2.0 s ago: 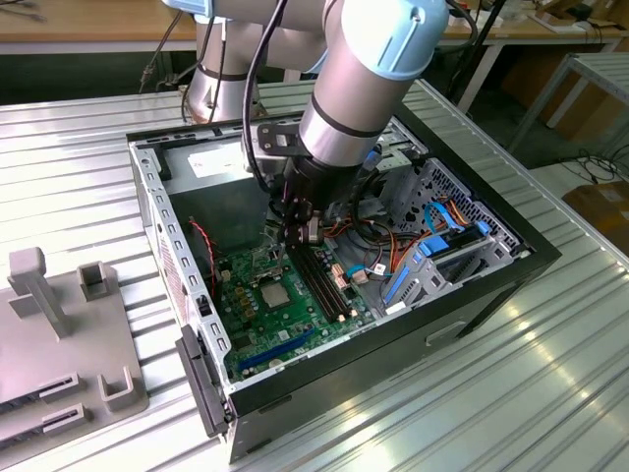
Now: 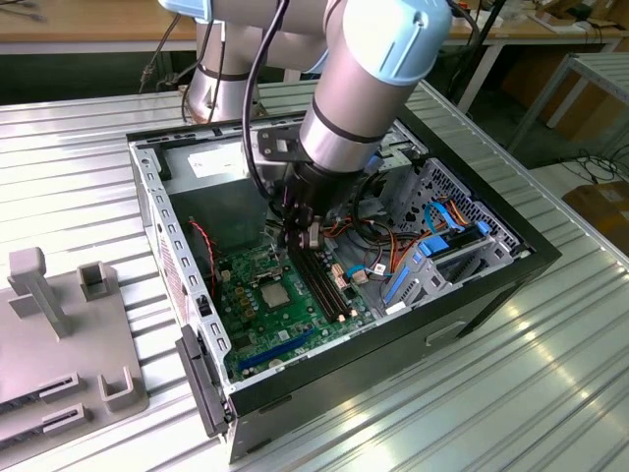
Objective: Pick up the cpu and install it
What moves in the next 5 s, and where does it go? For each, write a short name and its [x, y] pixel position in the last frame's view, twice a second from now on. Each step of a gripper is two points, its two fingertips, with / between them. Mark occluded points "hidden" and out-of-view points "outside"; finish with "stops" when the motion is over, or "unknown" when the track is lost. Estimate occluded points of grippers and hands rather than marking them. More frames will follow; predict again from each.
metal CPU socket retention bracket: [267, 265] [269, 272] [270, 278] [271, 285] [273, 291] stops
gripper: [286, 244]/[286, 244] [286, 246]/[287, 246] [288, 248]/[288, 249] [288, 249]/[288, 249] [288, 249]/[288, 249] [288, 249]/[288, 249] [288, 249]/[288, 249] [284, 250]/[284, 251] [278, 254]/[278, 255] stops

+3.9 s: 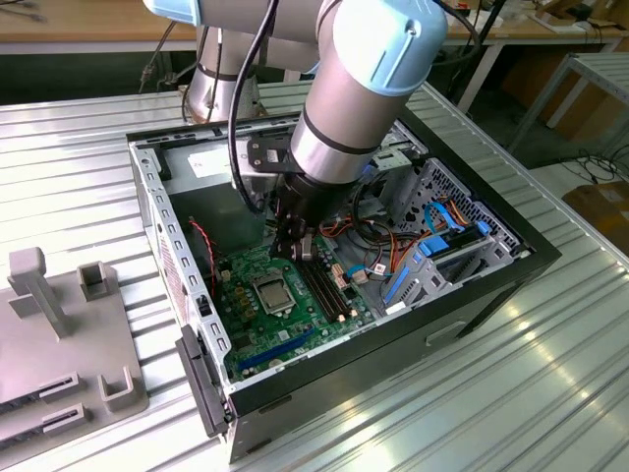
gripper: [279, 253]/[280, 253] [278, 256]/[278, 257] [278, 257]/[278, 257] [288, 254]/[288, 254] [296, 249]/[296, 249] [294, 240]/[294, 240] [293, 231]/[293, 232] [289, 228]/[289, 228] [286, 228]/[286, 229] stops

